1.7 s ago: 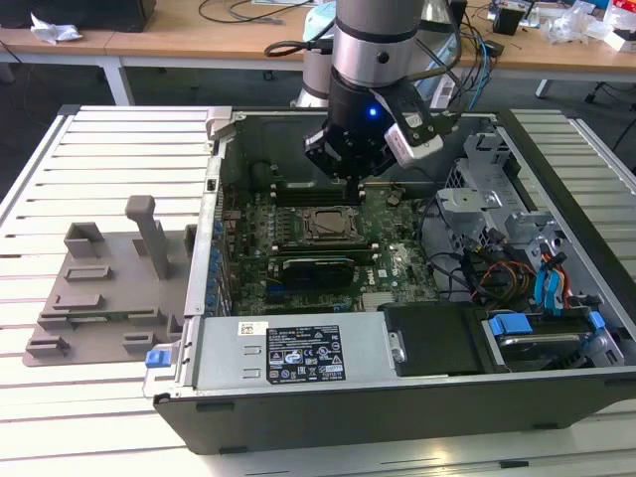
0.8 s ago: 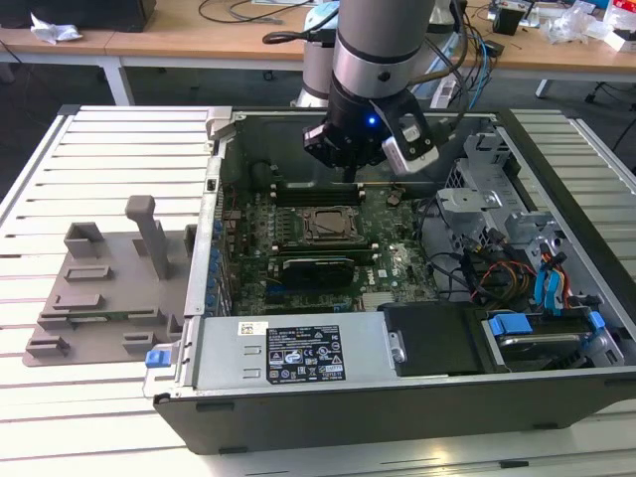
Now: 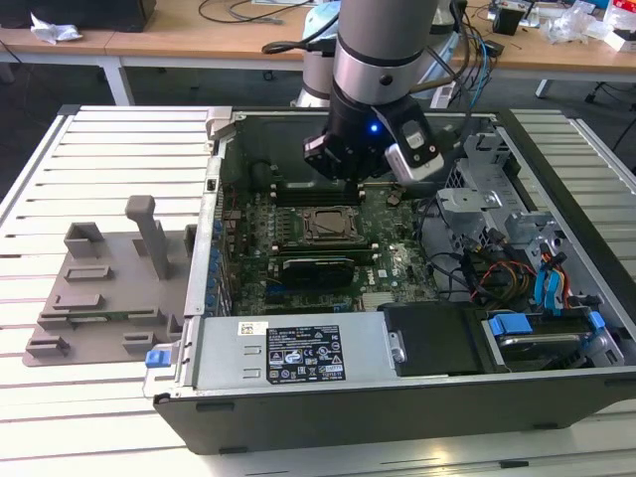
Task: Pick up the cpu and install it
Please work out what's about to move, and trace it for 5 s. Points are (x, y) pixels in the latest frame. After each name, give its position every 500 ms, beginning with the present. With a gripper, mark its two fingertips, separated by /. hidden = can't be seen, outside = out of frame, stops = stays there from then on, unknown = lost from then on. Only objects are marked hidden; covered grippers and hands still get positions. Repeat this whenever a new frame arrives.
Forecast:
gripper: (349, 194)/(349, 194) (350, 208)/(349, 208) (350, 214)/(349, 214) (349, 218)/(349, 218) (349, 221)/(348, 221) (348, 226)/(348, 226) (345, 231)/(344, 231) (337, 229)/(336, 229) (322, 231)/(322, 231) (312, 239)/(312, 239) (302, 243)/(302, 243)

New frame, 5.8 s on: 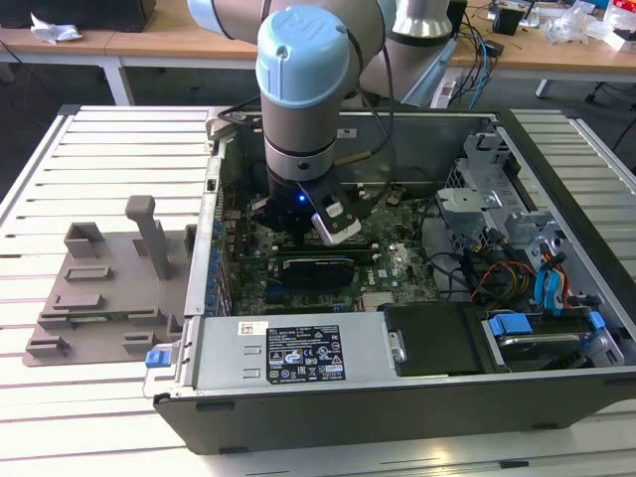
gripper: (299, 241)/(299, 241) (299, 241)/(298, 241) (299, 238)/(298, 238) (303, 239)/(303, 239) (317, 239)/(316, 239) (326, 229)/(325, 230) (328, 215)/(327, 215) (329, 206)/(328, 206) (329, 202)/(329, 202) (329, 200)/(329, 200) (330, 196)/(329, 196)

